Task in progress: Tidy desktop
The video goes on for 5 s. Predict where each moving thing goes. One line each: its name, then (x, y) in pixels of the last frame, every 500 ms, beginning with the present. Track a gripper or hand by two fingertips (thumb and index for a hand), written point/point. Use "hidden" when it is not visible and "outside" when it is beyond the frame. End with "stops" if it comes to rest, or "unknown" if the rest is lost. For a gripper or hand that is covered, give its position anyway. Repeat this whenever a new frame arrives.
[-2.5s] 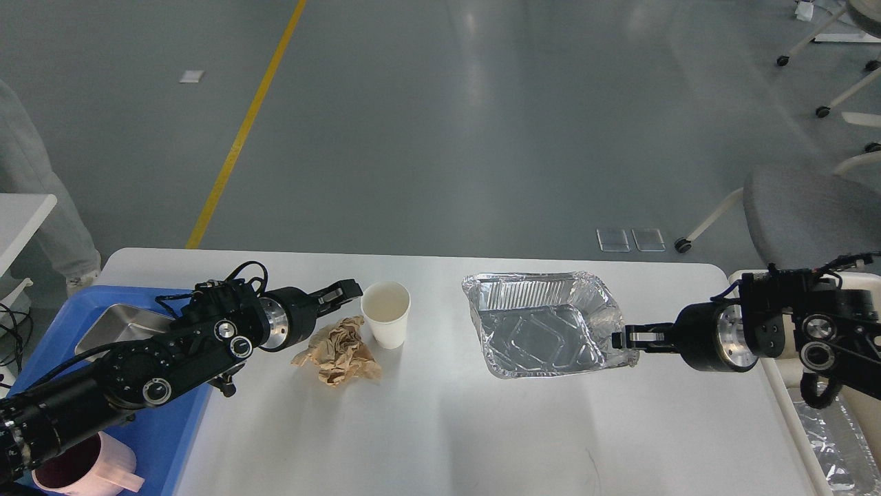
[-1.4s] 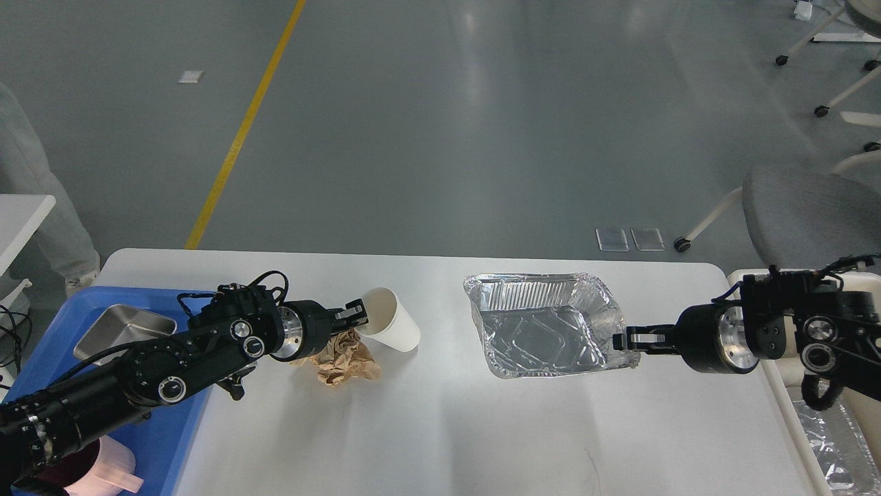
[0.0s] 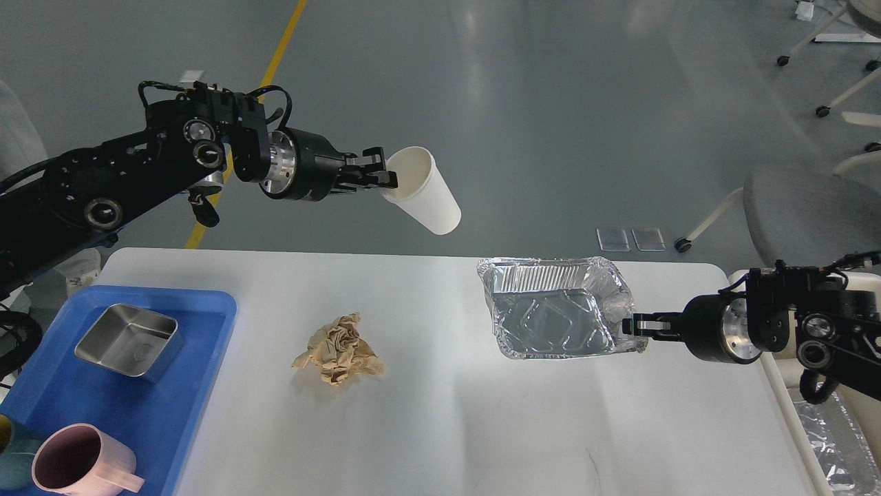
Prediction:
white paper cup: (421, 190) (554, 213) (569, 254) (589, 261) (611, 271) (616, 268) (616, 271) (607, 284) (598, 298) stops
robot's left gripper: (423, 170)/(422, 171) (546, 187)/(544, 186) (549, 226)/(547, 226) (565, 231)/(551, 230) (579, 220)/(535, 217) (534, 184)/(488, 185) (380, 198)/(341, 201) (293, 220)/(255, 223) (154, 228)/(112, 237) (145, 235)/(103, 245) (257, 299)/(219, 310)

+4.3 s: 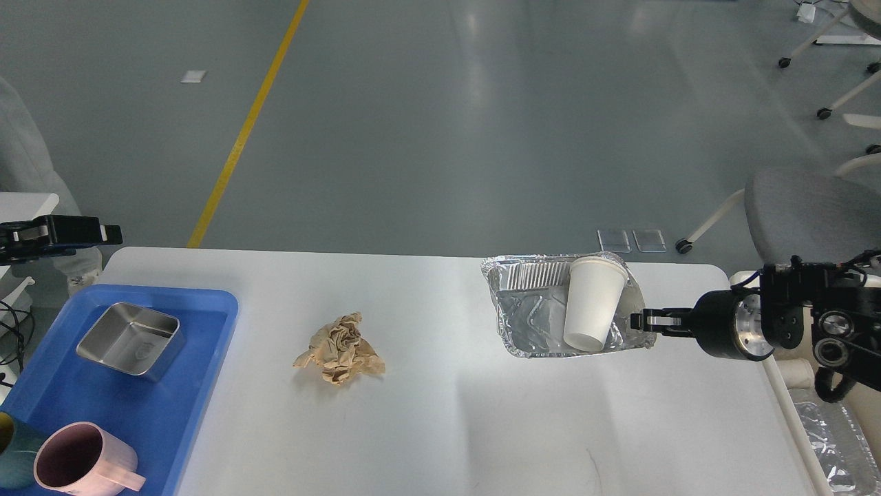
crumpled brown paper: (339, 351) (339, 351) (339, 351) (343, 350) (350, 349) (304, 318) (226, 258) (166, 163) (333, 163) (452, 212) (509, 236)
robot's left gripper: (114, 226)/(70, 237) (220, 278)/(182, 289) (315, 317)/(276, 330) (328, 339)/(298, 350) (327, 347)/(322, 349) (293, 330)/(293, 330) (191, 253)/(190, 253) (103, 129)/(102, 130) (308, 144)/(306, 145) (481, 222)/(478, 222) (535, 236)/(529, 236)

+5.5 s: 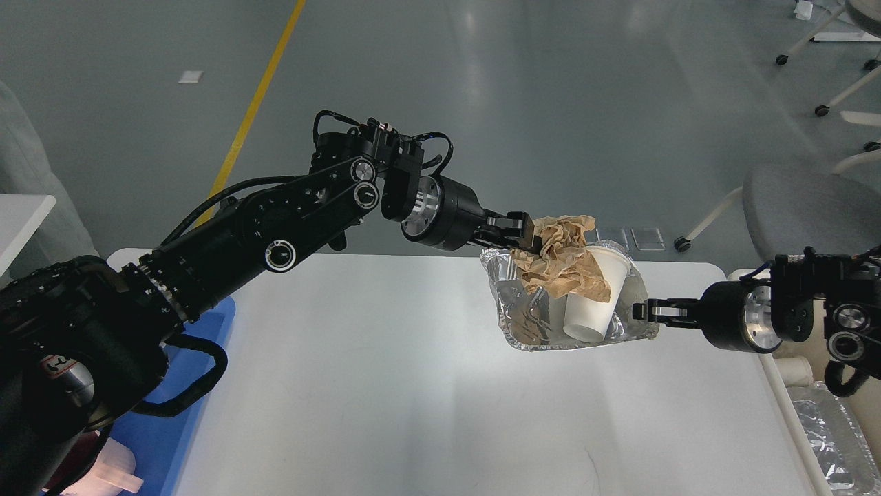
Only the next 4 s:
white paper cup: (596, 292) (599, 288) (604, 287) (641, 258) (758, 241) (853, 305) (873, 372) (841, 444) (829, 463)
crumpled brown paper: (562, 258) (558, 270) (553, 279) (586, 248) (706, 220) (824, 270) (859, 332) (826, 402) (814, 420)
aluminium foil tray: (569, 296) (573, 292) (577, 291) (614, 258) (731, 235) (836, 285) (862, 345) (838, 416) (829, 434)
hand on the left: outside outside outside outside outside outside (95, 121)/(96, 130) (195, 132)/(196, 144) (336, 111)/(330, 121)
hand on the right: outside outside outside outside (19, 59)/(26, 69) (81, 56)/(89, 64) (155, 53)/(162, 61) (262, 61)/(271, 74) (409, 69)/(410, 87)
robot's left gripper: (546, 237)/(526, 238) (556, 239)/(515, 241) (547, 215)/(502, 221) (436, 68)/(407, 103) (292, 68)/(289, 114) (224, 94)/(247, 143) (198, 102)/(232, 150) (173, 105)/(213, 152) (165, 111)/(207, 156)
robot's right gripper: (628, 307)/(628, 307) (628, 303)/(628, 303) (639, 300)/(639, 300) (669, 273)/(669, 273) (775, 253)/(775, 253) outside outside outside outside

